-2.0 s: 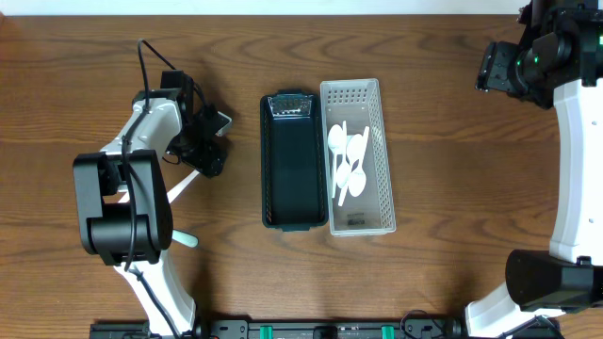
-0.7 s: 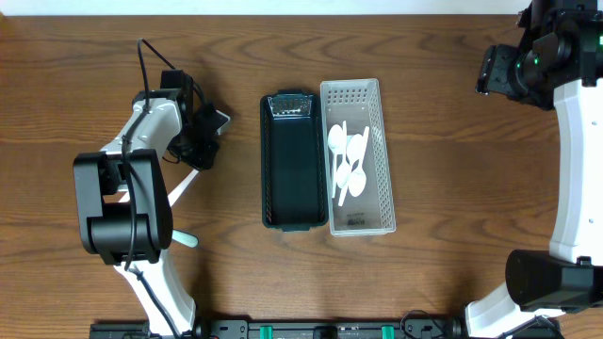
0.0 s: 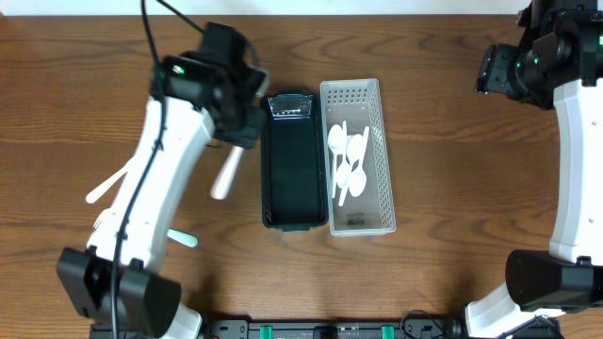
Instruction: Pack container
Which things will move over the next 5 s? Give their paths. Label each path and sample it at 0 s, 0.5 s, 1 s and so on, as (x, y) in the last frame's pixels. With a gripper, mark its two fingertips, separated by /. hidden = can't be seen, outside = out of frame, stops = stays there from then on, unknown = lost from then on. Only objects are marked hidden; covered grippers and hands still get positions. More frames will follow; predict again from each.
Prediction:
white plastic spoon: (232, 162) (272, 172) (293, 181) (288, 184) stops
white plastic fork: (118, 175) (118, 175) (118, 175) (118, 175) hidden (118, 175) (118, 175) (118, 175) (118, 175) (117, 172) (130, 162)
robot's left gripper: (241, 127)/(254, 132) (296, 133)/(309, 134) (293, 155)/(312, 156) (268, 122)/(294, 129) (92, 126)/(130, 86) (67, 130)/(110, 108) (54, 116)/(102, 141) (90, 139)/(122, 166) (103, 155)/(129, 178) (110, 161)/(121, 171) (120, 162)/(122, 164)
robot's right gripper: (483, 79)/(525, 89) (483, 85)/(525, 95) (483, 86)/(525, 95) (482, 86)/(525, 95) (482, 85)/(526, 94) (482, 85)/(526, 94) (482, 87)/(526, 97) (480, 93)/(527, 102) stops

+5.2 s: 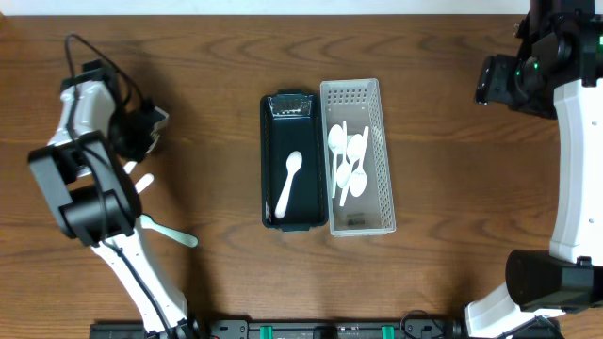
white plastic fork: (139, 156) (224, 105) (284, 155) (285, 176) (279, 181) stops
robot's left gripper: (134, 154)/(136, 156) (228, 91)/(230, 92) (288, 140)/(291, 140) (288, 165)/(291, 165) (281, 154)/(301, 155) (140, 106)/(180, 67) (116, 186)/(89, 142) (110, 207)/(76, 177) (104, 218)/(72, 192) (105, 219)/(79, 191) (103, 221)/(86, 189)

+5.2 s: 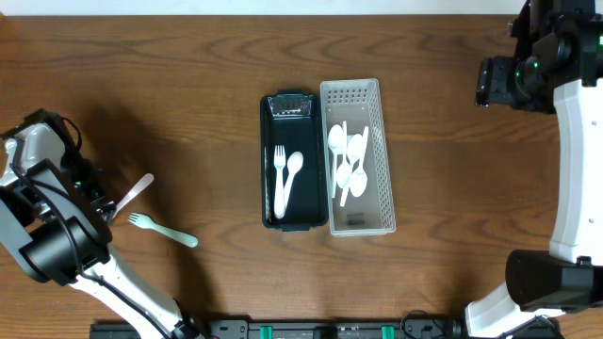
white plastic fork: (122, 202) (122, 202) (120, 199) (120, 197) (119, 196) (122, 192) (128, 186) (159, 179) (228, 172) (297, 165) (306, 176)
robot's left gripper: (104, 223)/(88, 191) (109, 218)/(93, 185) (110, 213)/(96, 185) (109, 209)/(101, 191) (105, 213)/(96, 196) (101, 210)/(98, 203) (104, 210)/(101, 202) (109, 135)/(113, 126) (247, 98)/(257, 98) (304, 135)/(312, 137) (291, 135)/(313, 140)

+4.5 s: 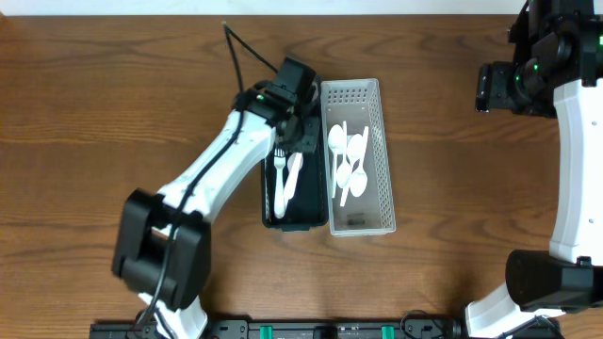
white plastic fork: (297, 165) (306, 176) stops
mint green plastic fork: (164, 230) (164, 230) (164, 230) (164, 230) (164, 230) (164, 230) (164, 230) (164, 230) (162, 231) (179, 200) (209, 148)
robot's left gripper: (304, 135)/(312, 137) (291, 135)/(313, 140) (158, 120)/(195, 112) (98, 236)/(117, 193) (130, 249)/(143, 210) (127, 233)/(144, 202) (136, 233)/(155, 206) (138, 233)/(152, 209) (137, 226)/(143, 217) (138, 228)/(143, 221) (165, 118)/(174, 112)

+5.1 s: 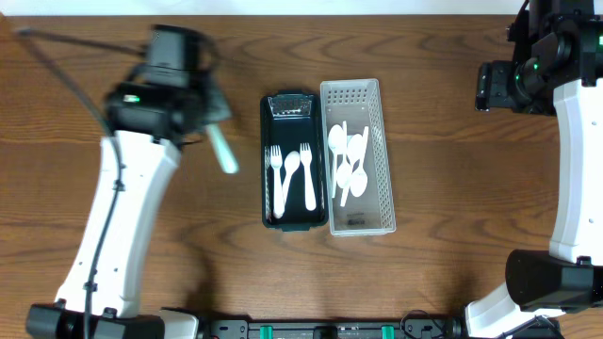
mint green plastic fork: (215, 137) (268, 159) (286, 173) stops
robot's left gripper: (195, 104)/(204, 100) (281, 126)/(290, 127) (273, 138)/(301, 142) (230, 69)/(284, 78) outside (110, 29)/(173, 22) (96, 119)/(163, 110) (109, 188)/(173, 181) (117, 204)/(178, 196) (144, 245)/(197, 240) (147, 254)/(199, 250)
robot's right gripper: (480, 98)/(527, 102) (480, 99)/(527, 103) (480, 97)/(527, 101) (467, 52)/(516, 56) outside outside/(538, 4) (502, 102)/(566, 116) (498, 159)/(557, 175) (474, 201)/(529, 213) (465, 243)/(518, 252) (474, 206)/(531, 216)

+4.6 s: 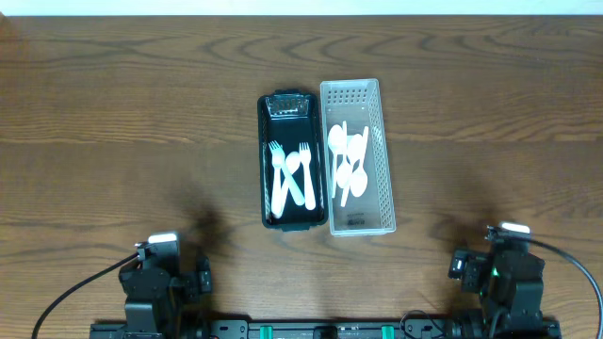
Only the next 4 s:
robot's left gripper: (147, 254)/(199, 249) (147, 254)/(199, 250) (147, 254)/(199, 250) (147, 254)/(199, 250) (147, 254)/(199, 250) (131, 199)/(188, 193) (150, 196)/(202, 191) stops
robot's right gripper: (465, 241)/(518, 250) (481, 188)/(541, 197) (452, 187)/(507, 189) stops

